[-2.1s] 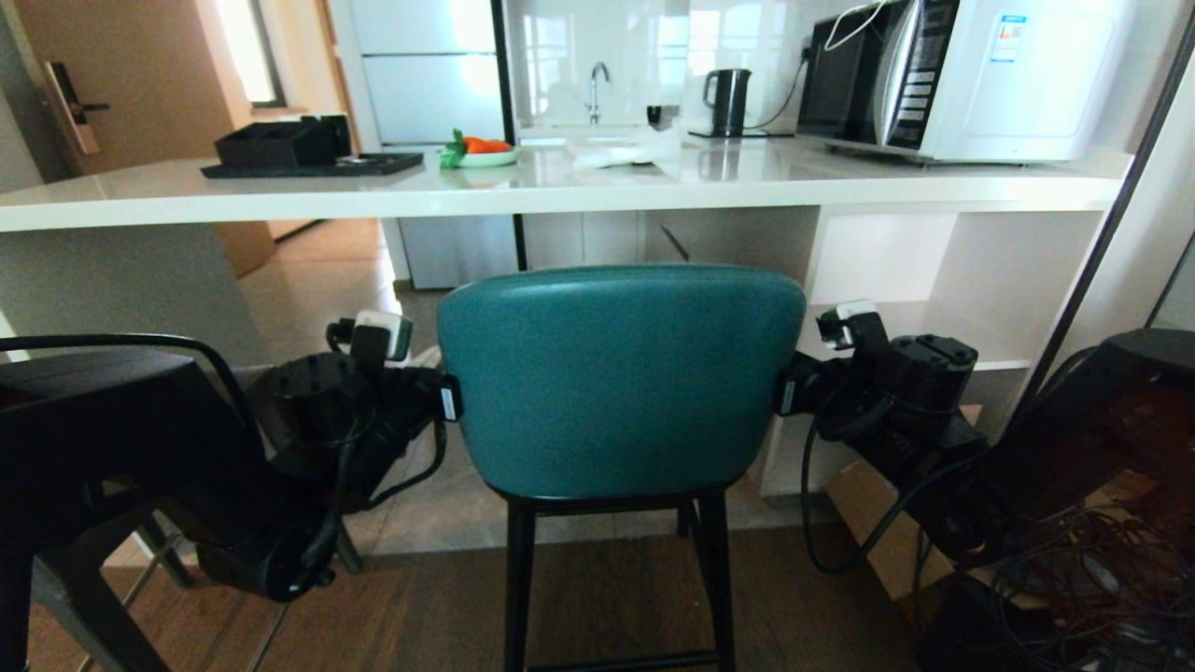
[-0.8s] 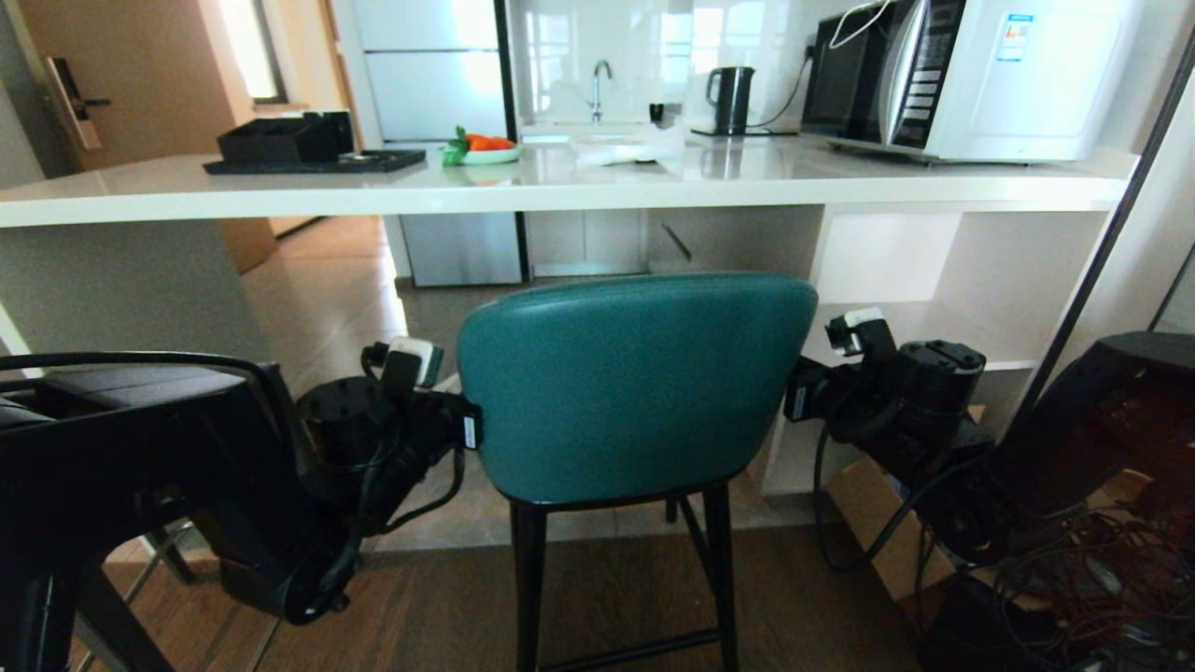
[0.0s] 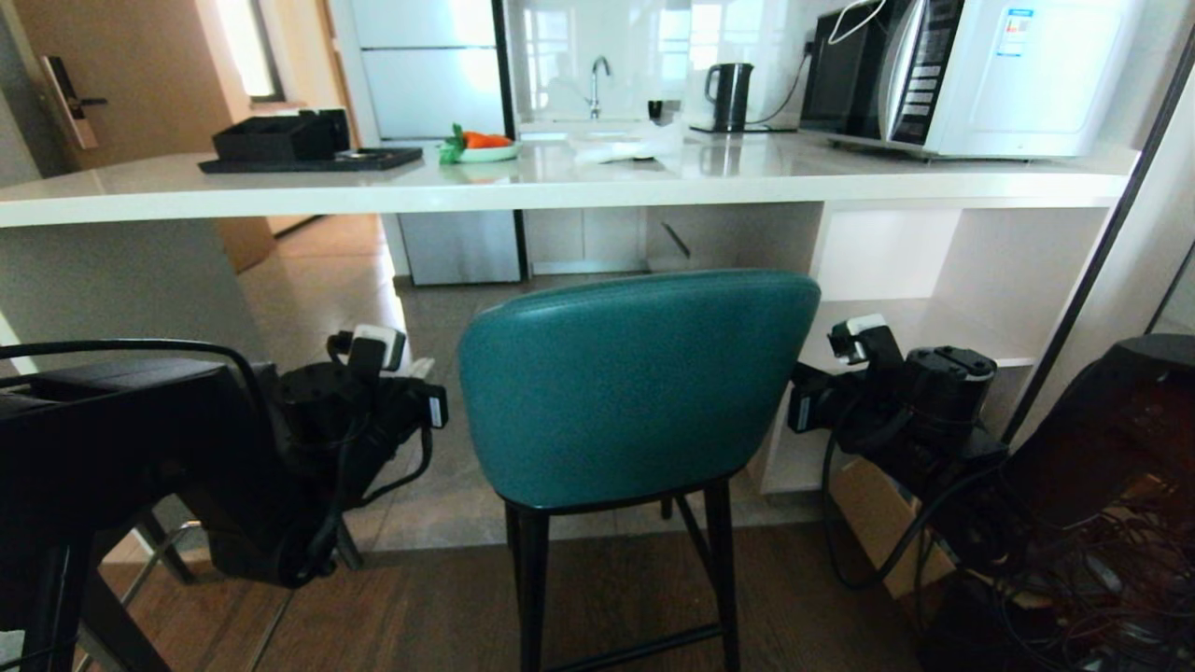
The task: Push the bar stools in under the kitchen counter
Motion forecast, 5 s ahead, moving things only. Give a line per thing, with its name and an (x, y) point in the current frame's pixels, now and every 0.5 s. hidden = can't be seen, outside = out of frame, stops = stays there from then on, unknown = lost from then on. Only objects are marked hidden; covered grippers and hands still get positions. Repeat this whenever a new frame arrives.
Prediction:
teal bar stool: (633, 439) (634, 438) (642, 429) (641, 424) (640, 424) (637, 420) (637, 420) (637, 420) (638, 419) (635, 410) (610, 399)
robot's left gripper: (416, 365) (459, 402) (472, 374) (454, 357) (464, 362) (478, 391) (467, 384) (475, 388) (496, 372) (491, 366) (467, 356)
robot's right gripper: (793, 369) (795, 371) (787, 373) (783, 376) (780, 376) (805, 344) (810, 311) (770, 307) (760, 333) (760, 337) (744, 344)

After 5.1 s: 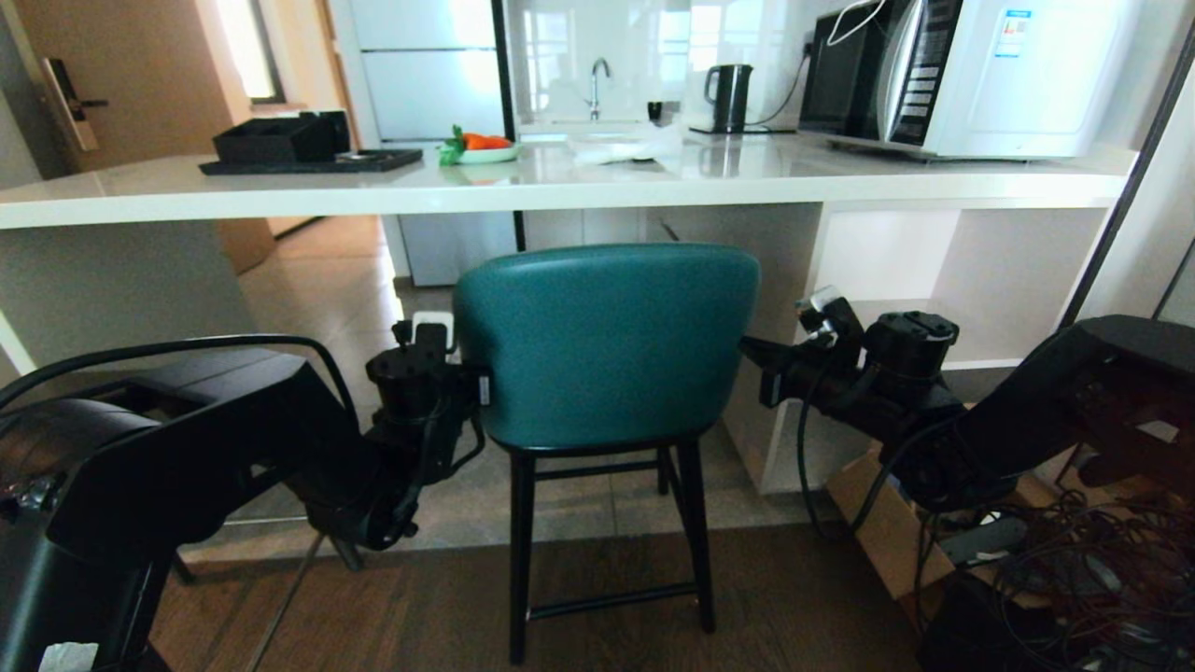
teal bar stool: (607, 398) (604, 397) (601, 396) (601, 396) (601, 399) (604, 406) (612, 427) stops
robot's left gripper: (463, 356) (450, 357) (438, 366) (421, 356) (426, 355) (415, 358) (396, 365) (392, 422) (419, 417) (415, 397) (419, 388)
robot's right gripper: (738, 345) (759, 333) (817, 326) (781, 284) (753, 304) (762, 308) (782, 317) stops

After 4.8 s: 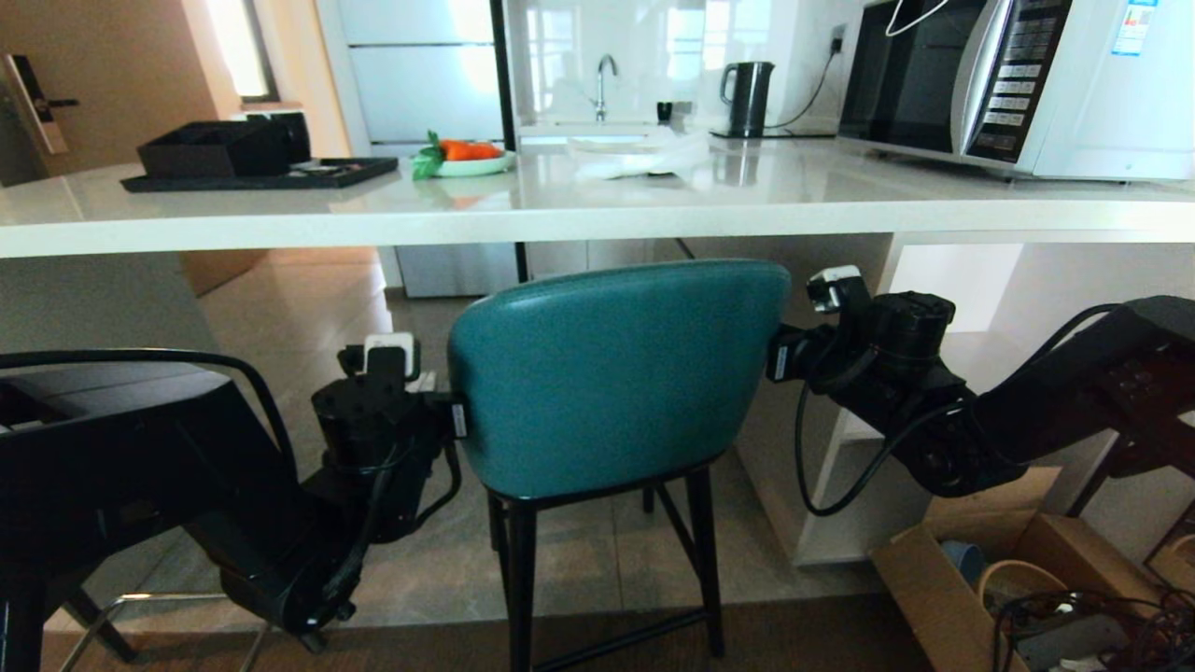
teal bar stool: (614, 431) (611, 431) (607, 418) (603, 406) (600, 395) (597, 384) (595, 374) stops
robot's left gripper: (415, 380) (427, 392) (429, 376) (429, 360) (443, 340) (444, 342) (445, 328) (447, 324) (420, 350) (347, 330) (64, 352)
robot's right gripper: (781, 326) (779, 327) (767, 326) (752, 330) (742, 326) (730, 325) (721, 314) (726, 320) (757, 328) (865, 319) (1070, 355)

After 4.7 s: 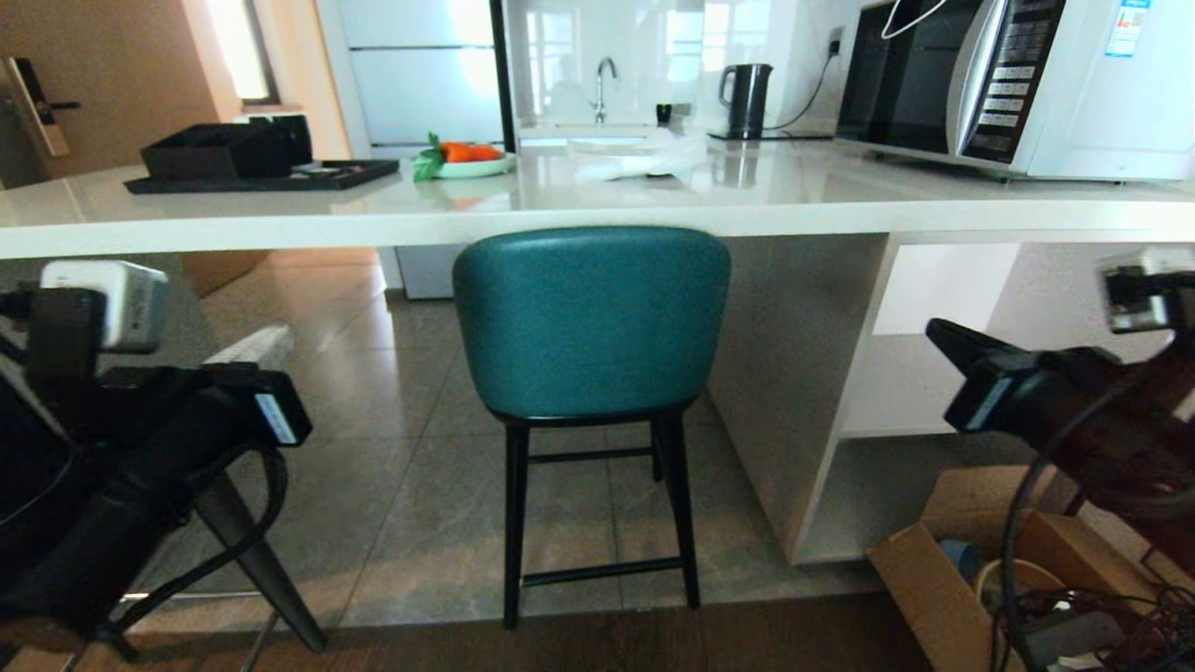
teal bar stool: (594, 371) (594, 371) (594, 371) (594, 371) (594, 371) (594, 371) (594, 371) (594, 370) (592, 343) (609, 341) (626, 339)
robot's left gripper: (257, 348) outside outside outside outside stops
robot's right gripper: (950, 334) outside outside stops

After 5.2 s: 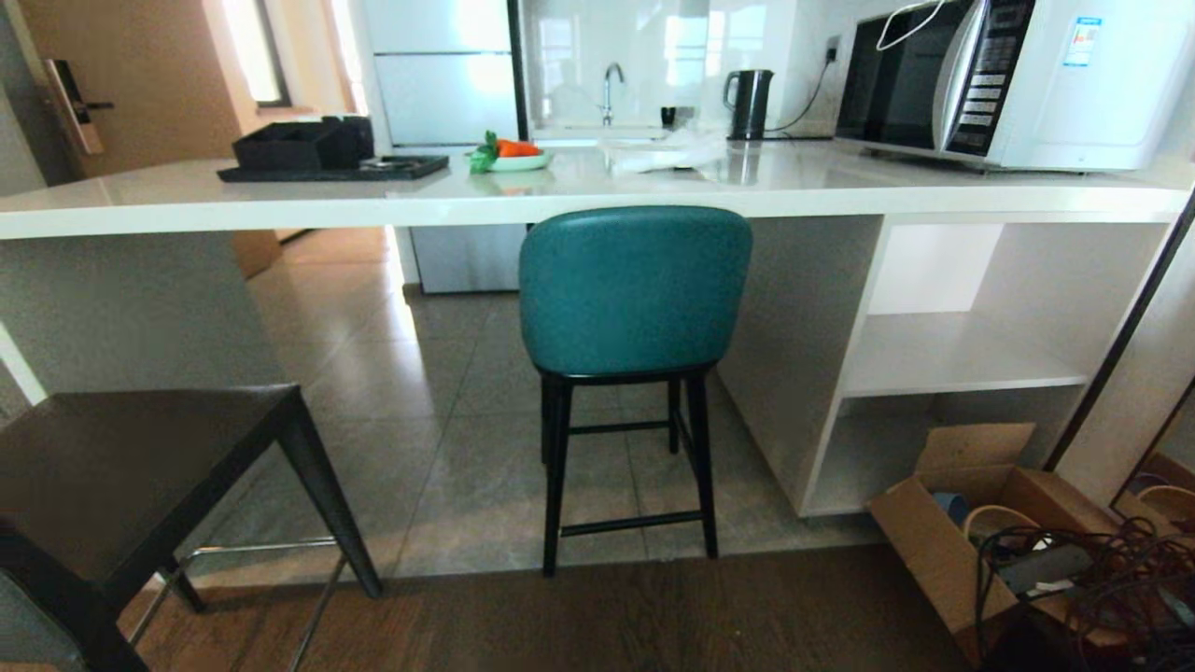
teal bar stool: (633, 338) (685, 337) (737, 336) (780, 334) (796, 334) (805, 332) (790, 320) (804, 315) (843, 315) (888, 313) (927, 312)

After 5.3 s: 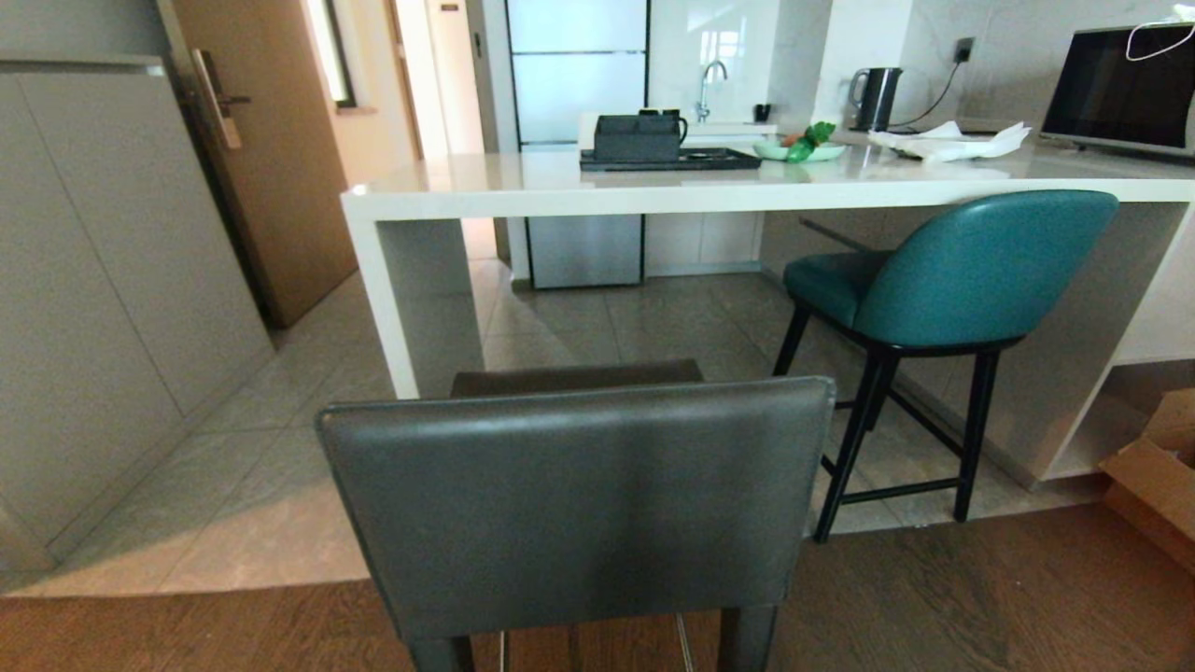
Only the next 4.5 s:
robot's left gripper: outside outside outside (100, 528) (242, 482) (295, 471) (318, 471) (332, 448) (343, 451) (305, 477)
robot's right gripper: outside outside outside outside (1051, 413) (933, 396) (857, 387) (824, 386) (804, 403) (797, 406)

